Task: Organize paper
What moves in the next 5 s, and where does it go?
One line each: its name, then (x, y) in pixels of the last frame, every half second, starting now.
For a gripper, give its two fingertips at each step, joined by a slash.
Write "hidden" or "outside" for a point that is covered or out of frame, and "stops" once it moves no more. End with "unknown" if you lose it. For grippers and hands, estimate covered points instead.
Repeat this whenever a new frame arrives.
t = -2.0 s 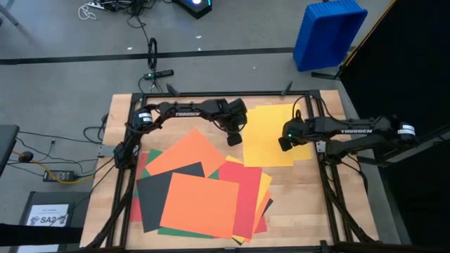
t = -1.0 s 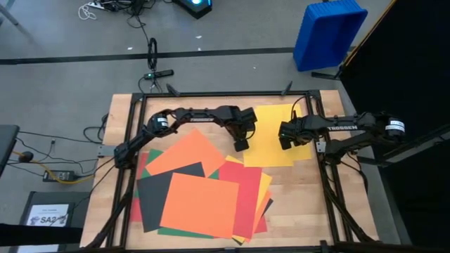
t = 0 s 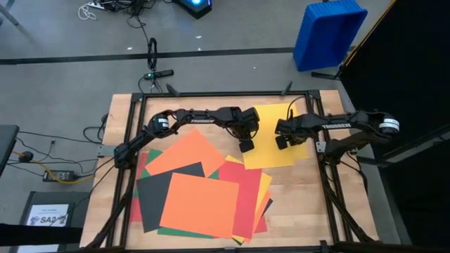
yellow paper sheet: (278, 131) (278, 131) (278, 131) (276, 131) (273, 133) (271, 134) stops
robot's left gripper: (249, 137)/(249, 137) (245, 133)/(245, 133) (231, 131)/(231, 131) (235, 129)/(235, 129) (242, 127)/(242, 127) (237, 128)/(237, 128) (234, 142)/(234, 142) (242, 145)/(242, 145) (243, 140)/(243, 140) (238, 146)/(238, 146) (244, 144)/(244, 144)
robot's right gripper: (294, 140)/(294, 140) (301, 133)/(301, 133) (304, 134)/(304, 134) (298, 134)/(298, 134) (295, 137)/(295, 137) (294, 136)/(294, 136) (299, 144)/(299, 144) (297, 147)/(297, 147) (297, 148)/(297, 148) (297, 148)/(297, 148) (293, 150)/(293, 150)

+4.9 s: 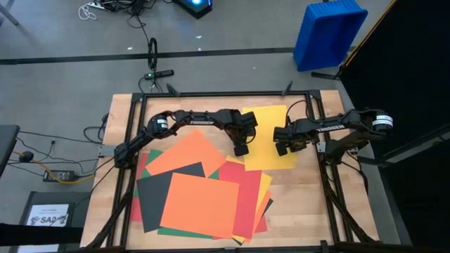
robot's left gripper: (243, 145)/(243, 145) (246, 142)/(246, 142) (244, 141)/(244, 141) (242, 139)/(242, 139) (246, 107)/(246, 107) (250, 91)/(250, 91) (245, 99)/(245, 99) (237, 108)/(237, 108) (237, 117)/(237, 117) (237, 101)/(237, 101) (230, 103)/(230, 103)
robot's right gripper: (295, 149)/(295, 149) (292, 150)/(292, 150) (296, 148)/(296, 148) (285, 144)/(285, 144) (274, 157)/(274, 157) (273, 166)/(273, 166) (272, 163)/(272, 163) (269, 150)/(269, 150) (262, 136)/(262, 136) stops

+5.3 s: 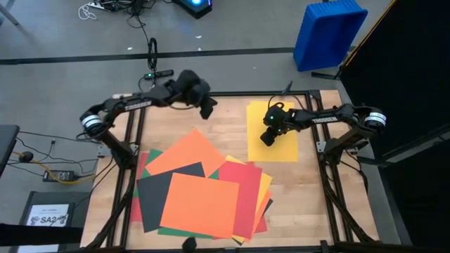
yellow paper sheet: (271, 133) (276, 132) (280, 130) (284, 129) (284, 129) (284, 129) (284, 129) (284, 129) (283, 127) stops
yellow paper sheet: (274, 130) (277, 129) (281, 127) (285, 126) stops
robot's left gripper: (217, 102)/(217, 102) (216, 112)/(216, 112) stops
robot's right gripper: (269, 133)/(269, 133) (274, 132)/(274, 132) (280, 127)/(280, 127) (275, 138)/(275, 138) (279, 160)/(279, 160) (298, 163)/(298, 163) (300, 157)/(300, 157) (301, 163)/(301, 163) (303, 157)/(303, 157) (304, 153)/(304, 153) (290, 145)/(290, 145)

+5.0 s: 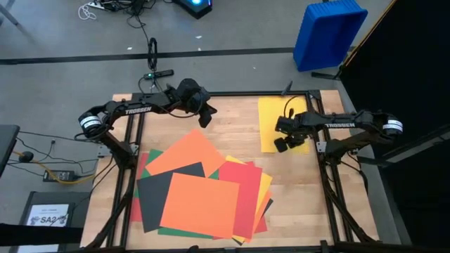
yellow paper sheet: (283, 124) (282, 122) (274, 136) (278, 142) (278, 142) (278, 142) (279, 141) (276, 136) (274, 131) stops
yellow paper sheet: (283, 124) (282, 122) (274, 135) (278, 142) (278, 142) (278, 142) (279, 141) (276, 136) (274, 131) stops
robot's right gripper: (290, 145)/(290, 145) (259, 122)/(259, 122) (257, 124)/(257, 124) (264, 123)/(264, 123) (297, 138)/(297, 138) (299, 141)/(299, 141) (298, 139)/(298, 139) (297, 132)/(297, 132) (293, 123)/(293, 123) (295, 122)/(295, 122) (272, 139)/(272, 139)

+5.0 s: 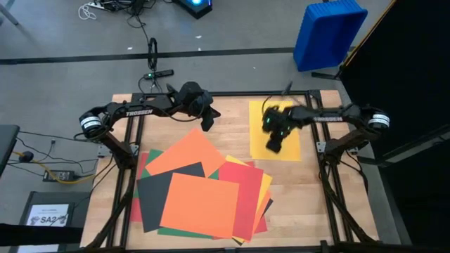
yellow paper sheet: (274, 131) (274, 131) (274, 131) (274, 130) (274, 128) (275, 126) (276, 124) stops
yellow paper sheet: (274, 131) (274, 131) (274, 131) (274, 131) (275, 129) (276, 126) (276, 125) stops
robot's right gripper: (272, 139)/(272, 139) (266, 160)/(266, 160) (271, 162)/(271, 162) (272, 158)/(272, 158) (272, 156)/(272, 156) (272, 153)/(272, 153) (274, 151)/(274, 151) (274, 148)/(274, 148) (274, 151)/(274, 151) (281, 156)/(281, 156) (283, 151)/(283, 151)

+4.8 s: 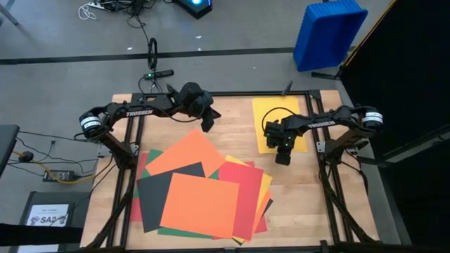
robot's right gripper: (283, 153)/(283, 153) (283, 150)/(283, 150) (283, 150)/(283, 150) (282, 153)/(282, 153) (249, 131)/(249, 131) (251, 132)/(251, 132) (259, 131)/(259, 131) (262, 131)/(262, 131) (264, 130)/(264, 130) stops

